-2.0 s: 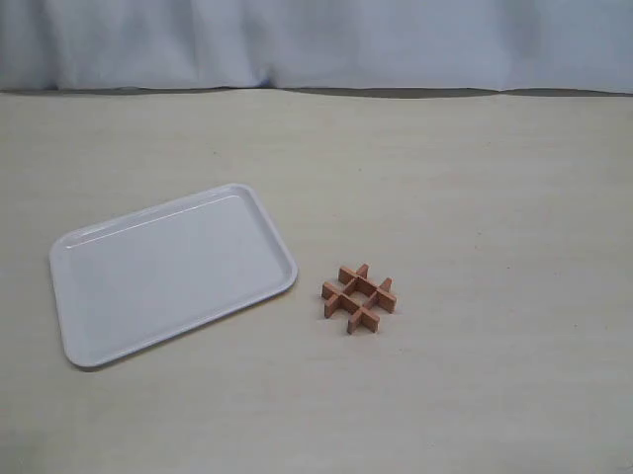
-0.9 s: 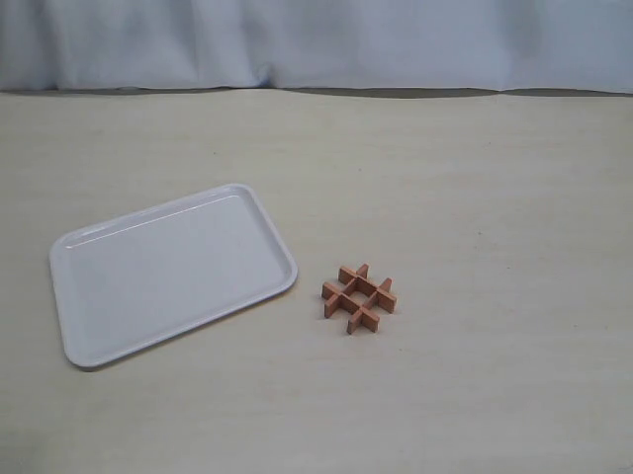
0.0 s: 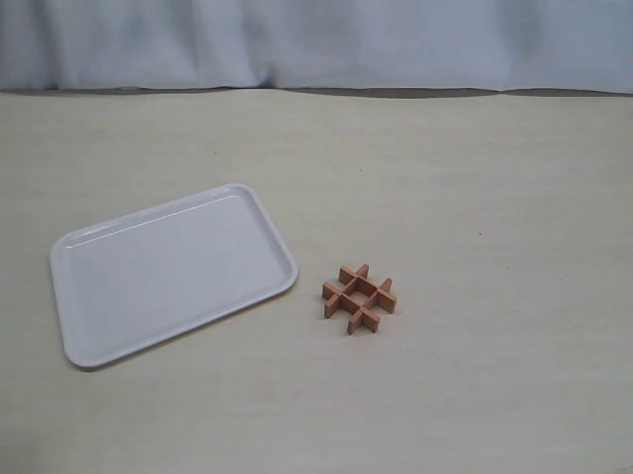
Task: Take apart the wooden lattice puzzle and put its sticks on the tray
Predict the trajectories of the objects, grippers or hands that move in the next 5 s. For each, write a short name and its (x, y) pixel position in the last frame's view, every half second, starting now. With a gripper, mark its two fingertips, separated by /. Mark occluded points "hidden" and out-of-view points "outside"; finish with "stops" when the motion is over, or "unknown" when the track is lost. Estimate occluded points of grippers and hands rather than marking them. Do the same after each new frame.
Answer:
notched wooden stick: (367, 289) (367, 289) (367, 289) (367, 289) (367, 289) (367, 289) (367, 290) (369, 288) (370, 276) (372, 264) (358, 232)
robot's right gripper: outside outside (586, 52)/(591, 52) (433, 234)/(437, 230) (389, 308)/(408, 280) (383, 320)/(402, 294) (392, 317)/(395, 312) (396, 316)/(399, 311) (397, 308)/(400, 304) (399, 296)/(402, 291) (379, 257)/(382, 253)

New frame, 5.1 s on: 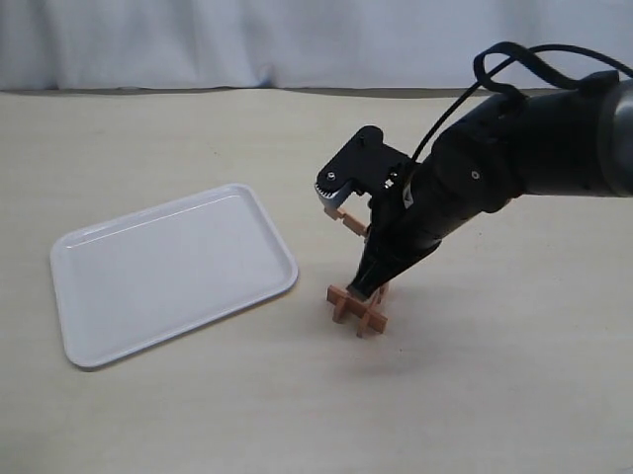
notched wooden stick: (354, 225) (313, 181) (188, 198) (178, 266) stops
notched wooden stick: (357, 308) (357, 308) (357, 308) (357, 308) (357, 308) (357, 308) (357, 308) (359, 308) (353, 278) (327, 227) (273, 225)
robot's right gripper: (377, 255)/(380, 250) (322, 221)/(327, 218) (209, 206)/(223, 195) (206, 248)/(245, 214) (294, 223)/(335, 198) (398, 322)/(419, 279) (374, 331)/(390, 308) (382, 323)/(384, 318) (382, 295)/(385, 290) (333, 251)/(338, 248) (290, 245)/(295, 245)

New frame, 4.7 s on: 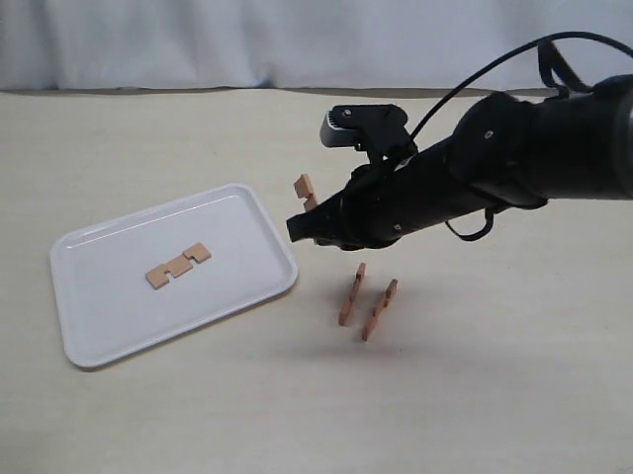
notched wooden stick: (314, 205) (246, 238) (215, 224) (202, 208) stops
notched wooden stick: (380, 310) (380, 310) (380, 310) (380, 310) (380, 310) (383, 317) (387, 327) (387, 327) (387, 327) (391, 326) (399, 326)
robot's right gripper: (319, 237)/(324, 236) (253, 257)/(259, 255) (234, 252)/(285, 239) (255, 248)/(305, 223) (333, 276)/(373, 229) (366, 308)/(413, 287) (383, 307)/(402, 298) (362, 318)/(412, 303) (367, 311)/(420, 307) (382, 317)/(412, 316) (370, 317)/(423, 316)

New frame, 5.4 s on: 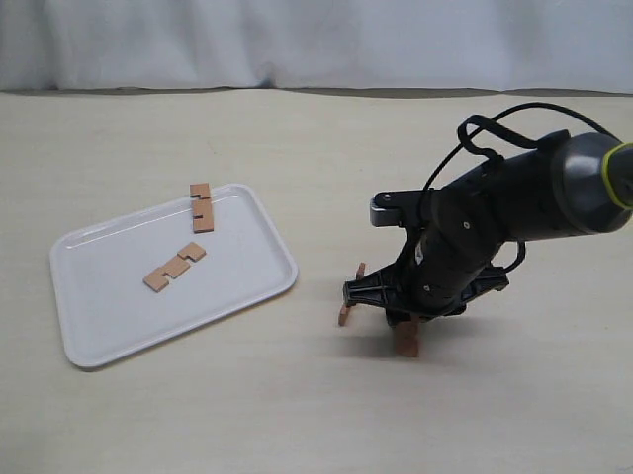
notched wooden stick: (408, 327) (426, 307) (383, 207) (264, 170) (209, 188) (217, 217) (226, 247) (229, 259) stops
notched wooden stick: (352, 294) (352, 294) (352, 294) (352, 294) (352, 295) (351, 296) (350, 298) (355, 294) (364, 286) (368, 269) (328, 239)
robot's right gripper: (384, 322)/(420, 319) (408, 301)/(433, 295) (377, 201)/(403, 196) (269, 133)/(293, 133) (193, 195)/(222, 188) (285, 192)/(338, 175) (337, 276)/(389, 261) (349, 292)/(356, 290) (351, 289)/(356, 287) (357, 259)/(362, 257) (318, 234)/(324, 233)

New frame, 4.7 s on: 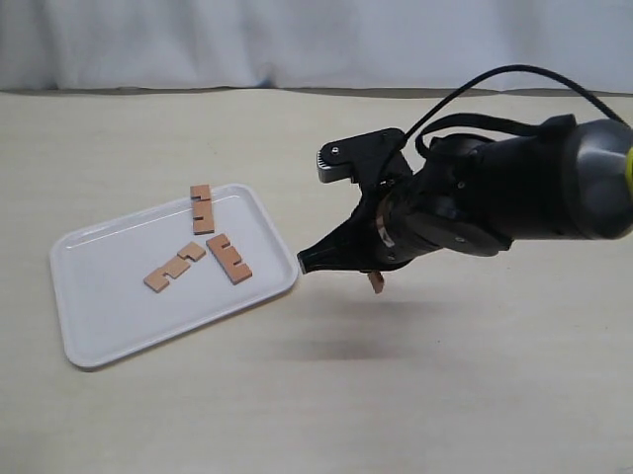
notched wooden stick: (368, 259) (302, 226) (212, 197) (188, 236) (182, 244) stops
robot's right gripper: (355, 250)/(360, 249) (290, 215)/(296, 214) (198, 184)/(204, 183) (175, 199)/(192, 196) (160, 238)/(197, 227) (193, 231)/(195, 232) (191, 182)/(192, 179) outside (562, 82)/(567, 80) outside outside

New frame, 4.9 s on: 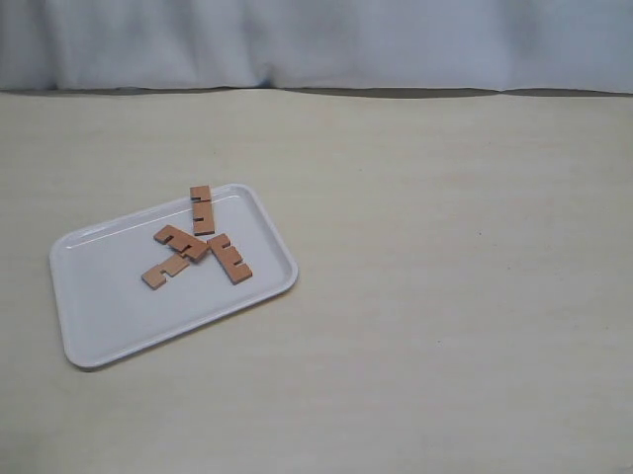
robot's right gripper: outside (629, 203)/outside (619, 334)/(623, 333) outside outside outside outside outside outside outside outside

